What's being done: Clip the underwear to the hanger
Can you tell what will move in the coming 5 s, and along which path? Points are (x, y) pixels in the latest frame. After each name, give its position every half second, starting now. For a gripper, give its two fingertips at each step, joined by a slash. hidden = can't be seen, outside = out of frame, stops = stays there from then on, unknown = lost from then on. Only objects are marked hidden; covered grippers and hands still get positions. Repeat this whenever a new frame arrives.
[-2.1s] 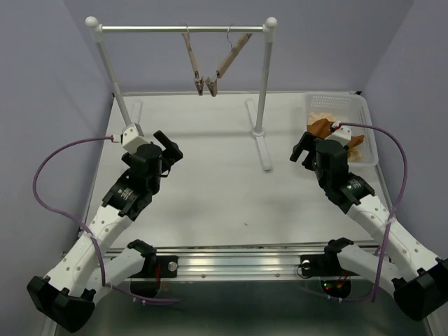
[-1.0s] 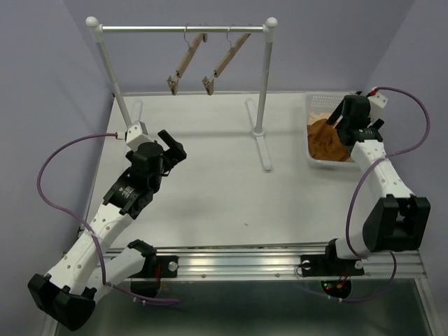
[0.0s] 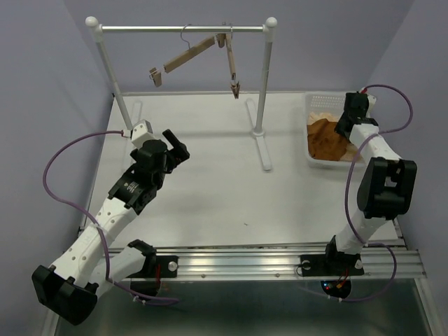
brown underwear: (328, 139) (310, 124) (254, 156) (239, 190) (237, 198) (238, 198) (239, 199) (244, 196) (259, 172) (274, 171) (251, 183)
robot's left gripper: (163, 157)/(184, 146) (162, 155)/(183, 143) (158, 158)/(179, 146) (166, 168)/(187, 156) (177, 208)/(196, 195) (189, 211)/(202, 203) (195, 205)/(195, 205) (211, 186)/(211, 186) (240, 190)/(240, 190) (245, 196)/(245, 196) (212, 219)/(212, 219)
robot's right gripper: (346, 132)/(346, 132) (327, 93)/(327, 93) (265, 127)/(265, 127) (262, 151)/(280, 150) (245, 164)/(262, 157) (236, 157)/(252, 148) (241, 157)/(246, 153) (249, 153)/(249, 153) (275, 126)/(275, 126) (295, 119)/(295, 119) (249, 149)/(249, 149)

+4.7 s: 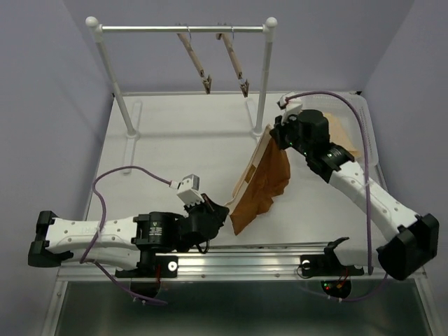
brown underwear: (262, 179) (241, 185) (229, 191) (227, 194) (228, 192) (234, 185) stops
robot's left gripper: (227, 208)/(227, 208) (201, 215)/(201, 215) (183, 224)/(195, 205) (191, 197)/(208, 180) (181, 177)/(198, 161) (171, 171)/(189, 156) (169, 157)/(188, 143) (164, 152)/(184, 139) (165, 152)/(187, 141) (166, 152)/(188, 141) (169, 151)/(191, 140)
robot's right gripper: (272, 130)/(272, 130) (232, 147)/(232, 147) (206, 151)/(219, 140) (221, 165)/(238, 156) (235, 199)/(251, 190) (236, 185)/(253, 177) (239, 169)/(259, 161) (254, 123)/(278, 115) (241, 74)/(268, 63) (226, 59)/(251, 48) (230, 59)/(253, 48)

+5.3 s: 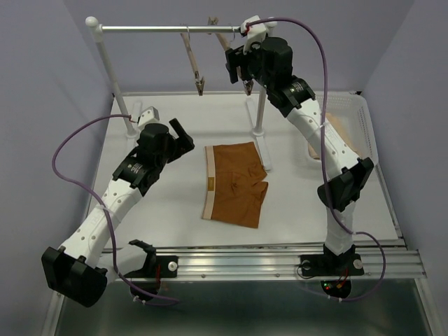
wooden clip hanger: (231, 55) (229, 51) (231, 48) (236, 54) (243, 74) (249, 103) (248, 130) (247, 133) (247, 133) (249, 131) (242, 137)
robot's left gripper: (170, 150)/(191, 139) (170, 148)/(191, 137) (169, 143)/(191, 132) (170, 131)/(192, 122) (179, 126)/(199, 121) (207, 132)/(228, 128) (231, 112)/(253, 107) (242, 113)/(254, 110) (250, 116)/(250, 116) (235, 122)/(235, 122) (228, 124)/(228, 124)
robot's right gripper: (228, 63)/(247, 53) (234, 59)/(235, 58) (233, 56)/(235, 55) (241, 55)/(243, 54) (250, 82)/(252, 81) (257, 122)/(259, 120) (252, 138)/(254, 137) (249, 141)/(250, 139) (246, 143)/(254, 137) (239, 148)/(259, 136) (255, 147)/(264, 141)

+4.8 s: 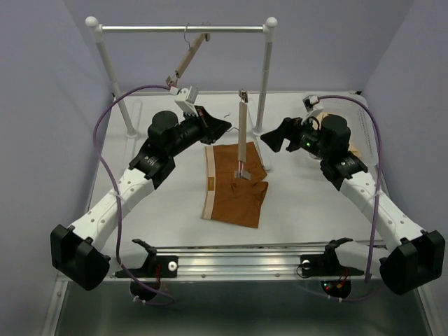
wooden clip hanger: (242, 134) (243, 142) (247, 146) (249, 146) (250, 143) (249, 137) (245, 133) (242, 135) stops
robot's left gripper: (230, 123)/(230, 123) (229, 131)/(229, 131) (232, 136)/(232, 136) (232, 137)/(232, 137) (230, 135)/(230, 135) (219, 152)/(229, 158) (224, 176)/(233, 180) (230, 183)/(239, 188) (230, 176)/(238, 179) (229, 175)/(236, 178) (227, 175)/(234, 177)
robot's right gripper: (258, 138)/(274, 133) (256, 156)/(256, 144) (252, 153)/(252, 144) (244, 147)/(241, 142) (244, 142)/(244, 141) (242, 134)/(242, 134) (240, 131)/(239, 131) (235, 135)/(235, 134) (234, 136)/(234, 136) (234, 131)/(234, 131) (234, 131)/(234, 131)

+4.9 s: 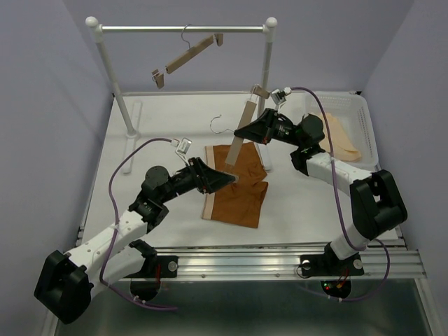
brown underwear: (234, 185) (234, 185) (234, 185) (234, 185) (234, 185) (234, 185) (234, 185) (234, 185) (234, 180) (232, 166) (232, 165)
wooden clip hanger: (240, 134) (240, 135) (240, 136) (239, 137) (238, 138) (238, 138) (227, 138) (207, 140) (183, 150) (180, 154) (181, 156)
robot's left gripper: (228, 175)/(234, 177) (227, 176)/(233, 177) (228, 177)/(231, 177) (226, 178)/(230, 178) (226, 178)/(232, 178) (228, 178)/(230, 178) (225, 174)/(227, 174) (204, 177)/(207, 176) (190, 188)/(193, 186) (184, 185)/(187, 183) (185, 188)/(188, 187)
robot's right gripper: (234, 131)/(234, 131) (234, 131)/(234, 131) (234, 132)/(234, 132) (233, 134)/(233, 134) (233, 134)/(233, 134) (233, 135)/(233, 135) (231, 135)/(236, 136) (236, 156)/(246, 154) (225, 187)/(238, 186) (224, 170)/(239, 166) (217, 189)/(226, 168)

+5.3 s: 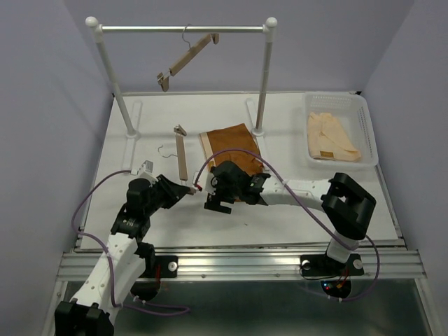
brown underwear: (232, 165) (232, 165) (232, 163) (228, 166) (227, 168) stops
robot's right gripper: (217, 204)/(221, 181) (214, 202)/(216, 185) (212, 195)/(212, 195) (205, 197)/(205, 197) (203, 191)/(203, 191) (200, 192)/(200, 192) (201, 193)/(201, 193) (201, 192)/(201, 192) (200, 193)/(200, 193) stops

